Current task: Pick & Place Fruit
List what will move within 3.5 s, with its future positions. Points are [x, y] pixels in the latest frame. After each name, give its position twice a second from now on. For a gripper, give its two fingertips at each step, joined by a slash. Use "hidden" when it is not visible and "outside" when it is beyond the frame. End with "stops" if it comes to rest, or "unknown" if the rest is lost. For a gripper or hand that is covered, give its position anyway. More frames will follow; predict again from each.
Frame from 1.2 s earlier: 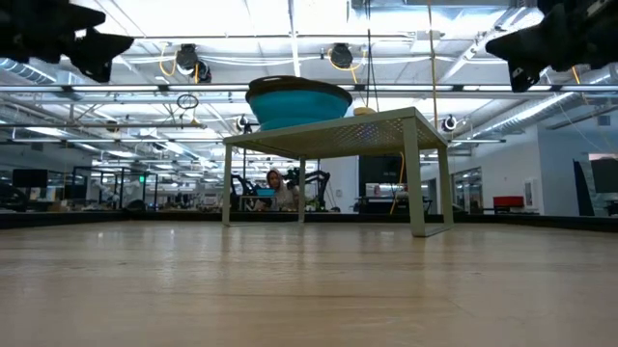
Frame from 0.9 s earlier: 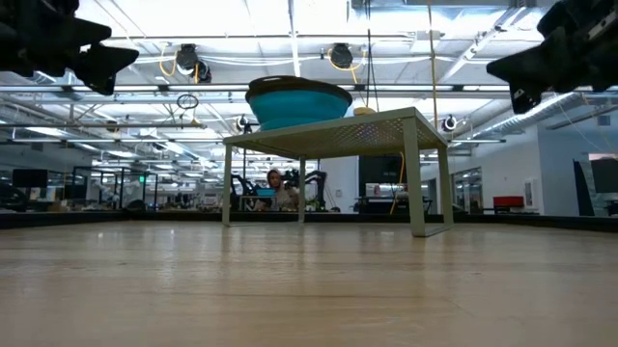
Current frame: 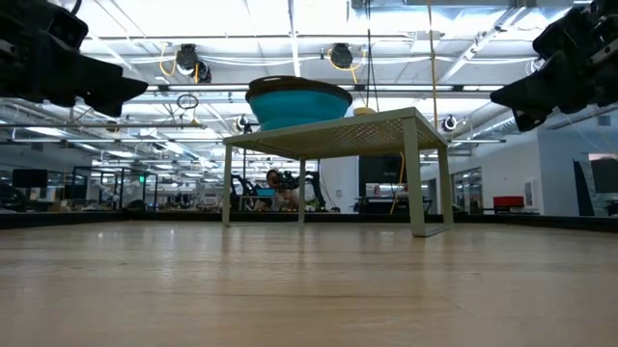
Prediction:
robot's left gripper: [146, 85]/[121, 71] [158, 98]/[148, 87] [156, 96]/[143, 83] stops

